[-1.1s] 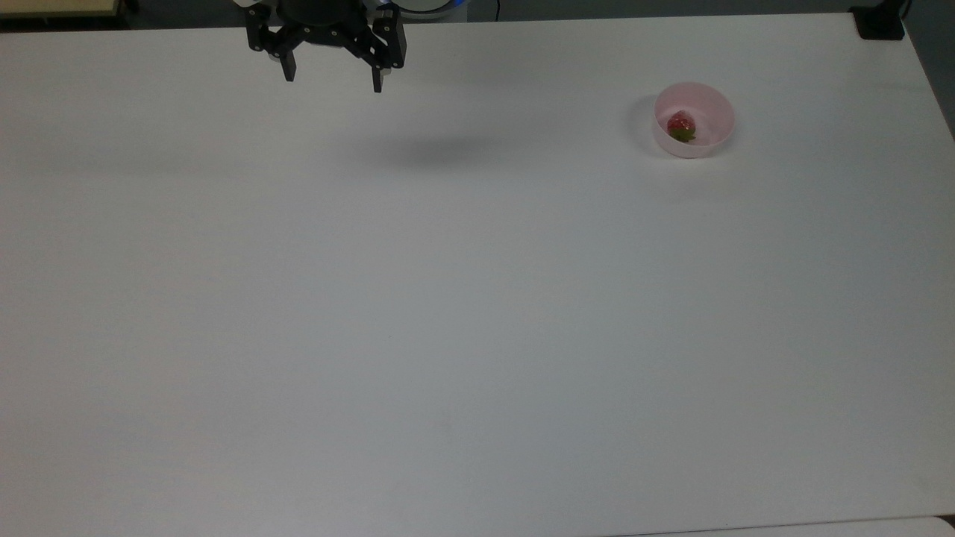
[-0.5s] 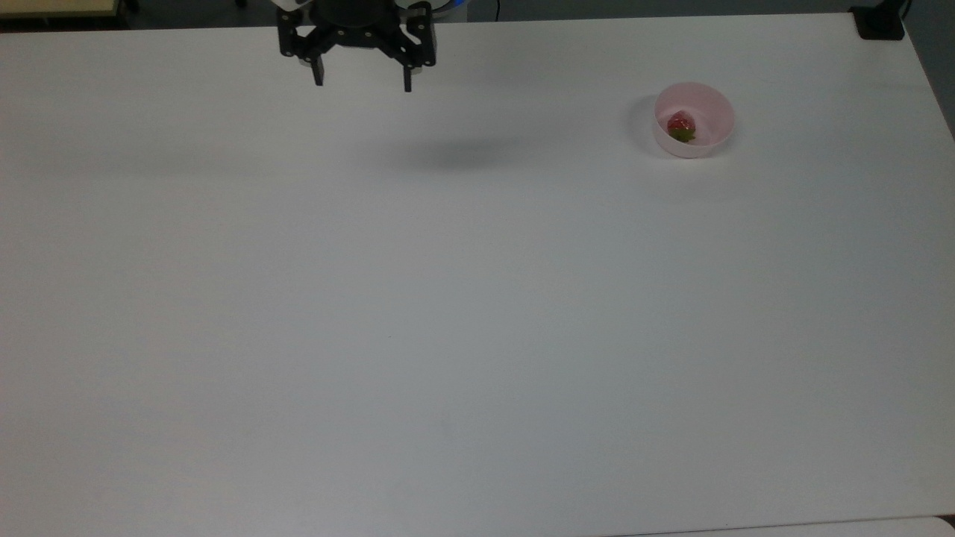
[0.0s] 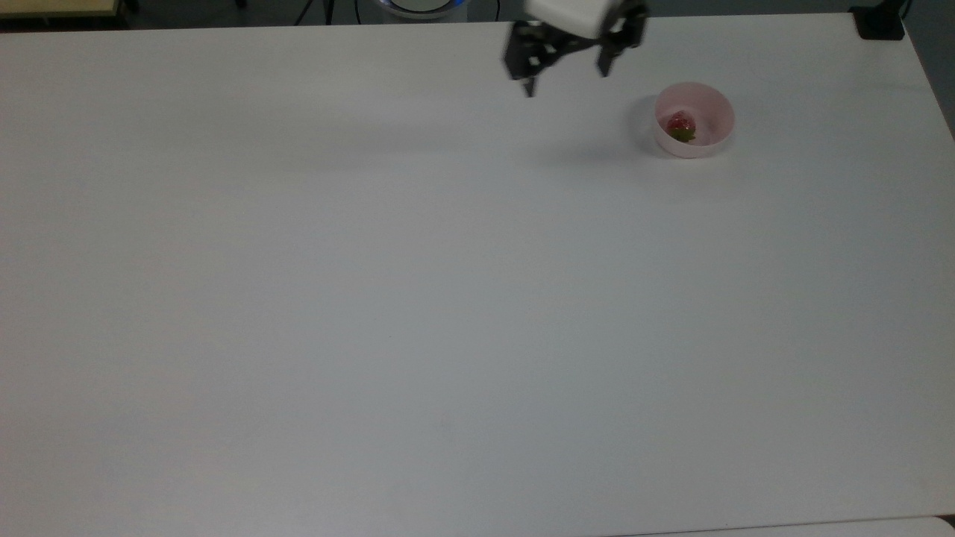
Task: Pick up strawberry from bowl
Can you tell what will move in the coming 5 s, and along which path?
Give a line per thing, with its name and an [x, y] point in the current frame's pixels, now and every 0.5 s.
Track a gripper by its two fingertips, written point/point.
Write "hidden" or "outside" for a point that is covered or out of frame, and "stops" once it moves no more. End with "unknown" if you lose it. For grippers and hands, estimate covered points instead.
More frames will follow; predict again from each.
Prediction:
red strawberry: [680, 127] [680, 127] [680, 127] [680, 128] [680, 133] [694, 136] [695, 140] [709, 133] [653, 134] [528, 167] [494, 137]
gripper: [527, 89]/[596, 72] [642, 84]/[694, 65] [673, 122]/[714, 107] [671, 127]/[709, 113] [667, 126]/[700, 112] [676, 123]/[690, 118] [676, 126]/[688, 121] [689, 120]/[702, 115] [628, 122]/[642, 117] [520, 135]/[532, 130] [508, 131]/[541, 117]

